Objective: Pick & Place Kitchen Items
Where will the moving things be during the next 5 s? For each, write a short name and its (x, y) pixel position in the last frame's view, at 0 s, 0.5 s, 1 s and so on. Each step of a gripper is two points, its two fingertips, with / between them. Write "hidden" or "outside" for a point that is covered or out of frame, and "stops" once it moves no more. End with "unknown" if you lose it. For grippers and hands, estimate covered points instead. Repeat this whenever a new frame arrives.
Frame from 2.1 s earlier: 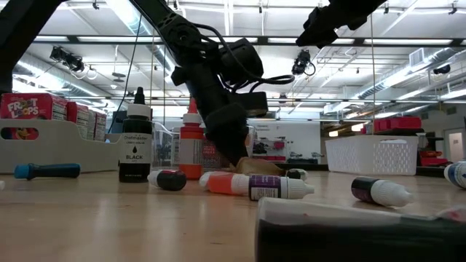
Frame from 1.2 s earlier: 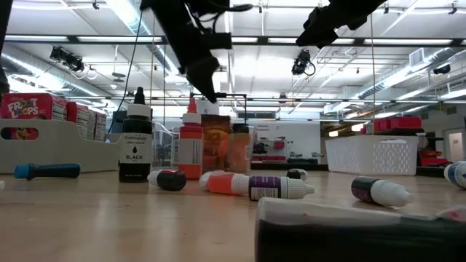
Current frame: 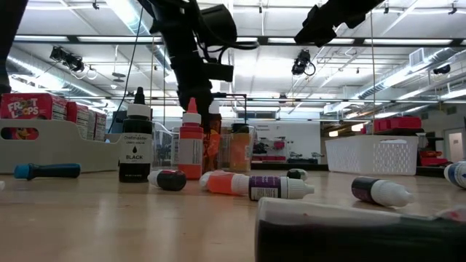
orange-brown seasoning packet: (205, 142) (193, 135) (189, 140) (186, 145) (183, 150) stops
tall orange food coloring bottle: (191, 142) (191, 142) (191, 142) (191, 142) (191, 142) (191, 142) (191, 142) (191, 142) (191, 142) (191, 142) (252, 111)
robot's left gripper: (207, 125)/(208, 132) (199, 123)/(199, 123) (190, 87)/(190, 87) (179, 121)/(180, 121) (177, 120)/(180, 123) (188, 76)/(192, 77) (182, 61)/(185, 60) stops
robot's right gripper: (310, 27)/(297, 41) (310, 27)/(297, 41) (309, 26)/(296, 39) (308, 24)/(294, 38) (308, 24)/(294, 38) (299, 25)/(288, 41) (264, 41)/(262, 52) (201, 61)/(205, 73) (185, 94)/(194, 107) (187, 109)/(192, 113) (213, 88)/(215, 89)

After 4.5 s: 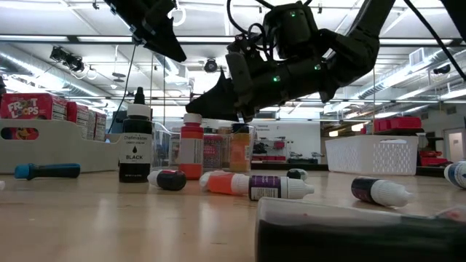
tall orange food coloring bottle: (191, 142) (252, 111) (307, 99) (352, 114) hidden hidden hidden hidden hidden hidden hidden
white perforated basket: (371, 155) (371, 155) (371, 155) (371, 155) (368, 155) (361, 154) (346, 154) (332, 153) stops
robot's right gripper: (187, 109)/(192, 113) (213, 88)/(215, 89) (316, 69)/(318, 68) (353, 82)/(356, 81) (348, 116)/(351, 115) (332, 120)/(335, 120) (318, 132)/(320, 133) (303, 124)/(304, 125) (315, 124)/(318, 124) (316, 127)/(323, 127) (288, 70)/(291, 77)

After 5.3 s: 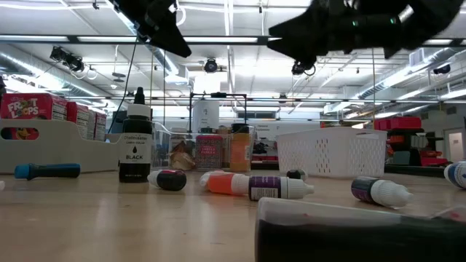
tall blue food coloring bottle: (465, 175) (465, 175) (465, 175) (465, 175) hidden hidden hidden (314, 100) (311, 119) (300, 134) (294, 146)
robot's left gripper: (187, 55)/(190, 54) (187, 56)/(190, 54) (187, 56)/(190, 54) (194, 48)/(197, 47) (195, 46)/(198, 45) stops
robot's right gripper: (268, 32)/(267, 45) (342, 53)/(351, 71) (454, 109)/outside (455, 165)/outside (461, 191)/outside (443, 184)/(462, 187) (303, 83)/(309, 95) (303, 81)/(312, 82) (304, 98)/(311, 102) (292, 117)/(301, 117) (279, 129)/(288, 128)

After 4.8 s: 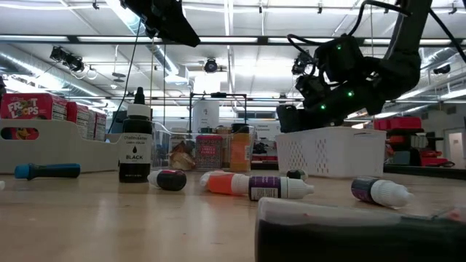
tall black food coloring bottle: (136, 139) (136, 139) (136, 139) (137, 139) (137, 139) (139, 139) (150, 133) (182, 108) (211, 76) (221, 72) (235, 77)
robot's left gripper: (197, 45)/(200, 42) (197, 45)/(200, 42) (188, 53)/(186, 49) (166, 69)/(159, 61) (154, 95)/(147, 89) (158, 84)/(151, 77) (155, 105)/(151, 103) (181, 74)/(180, 72) (211, 44)/(210, 41) (213, 41)/(213, 39) (213, 40)/(214, 34)
robot's right gripper: (280, 130)/(288, 130) (280, 125)/(292, 122) (254, 81)/(263, 84) (251, 79)/(259, 83) (251, 78)/(259, 84) (251, 78)/(259, 84) (251, 78)/(259, 84) (243, 69)/(249, 78) (206, 44)/(207, 56) (207, 57)/(212, 69) (207, 56)/(210, 64)

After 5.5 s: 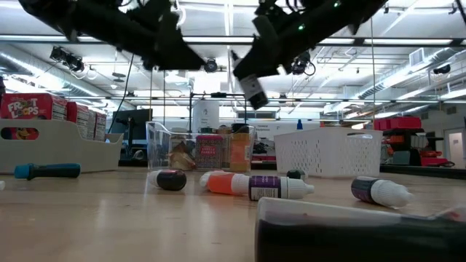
tall black food coloring bottle: (248, 82) (283, 101) (318, 120) hidden hidden hidden hidden hidden hidden hidden hidden
robot's left gripper: (200, 66)/(207, 61) (192, 84)/(199, 82) (193, 83)/(198, 83) (194, 82)/(197, 85) (194, 81)/(197, 85) (194, 81)/(197, 85) (194, 81)/(197, 85) (195, 82)/(198, 85) (199, 81)/(199, 82) (203, 70)/(205, 71) (205, 64)/(206, 67)
robot's right gripper: (233, 74)/(239, 77) (284, 90)/(292, 93) (306, 109)/(316, 111) (320, 127)/(331, 129) (320, 129)/(330, 131) (320, 129)/(331, 131) (319, 130)/(334, 132) (311, 119)/(324, 120) (283, 99)/(289, 100) (334, 122)/(339, 125) (354, 166)/(360, 165)

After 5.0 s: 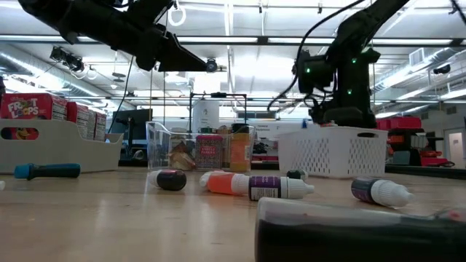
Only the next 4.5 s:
tall orange food coloring bottle: (330, 146) (312, 147) (313, 147) (313, 147) hidden hidden hidden hidden (312, 147) hidden
tall blue food coloring bottle: (304, 147) (295, 146) (291, 146) (295, 146) (295, 146) (293, 146) (293, 146) (293, 146) (291, 146) (282, 146)
tall black food coloring bottle: hidden hidden hidden hidden hidden hidden (324, 124) (331, 122) (330, 125) (304, 140)
robot's right gripper: (354, 166)/(360, 165) (357, 166)/(359, 165) (326, 136)/(328, 136) (324, 155)/(329, 154) (331, 175)/(336, 172) (328, 172)/(331, 170) (328, 132)/(330, 131) (367, 122)/(359, 119) (340, 121)/(325, 117) (309, 125)/(295, 123)

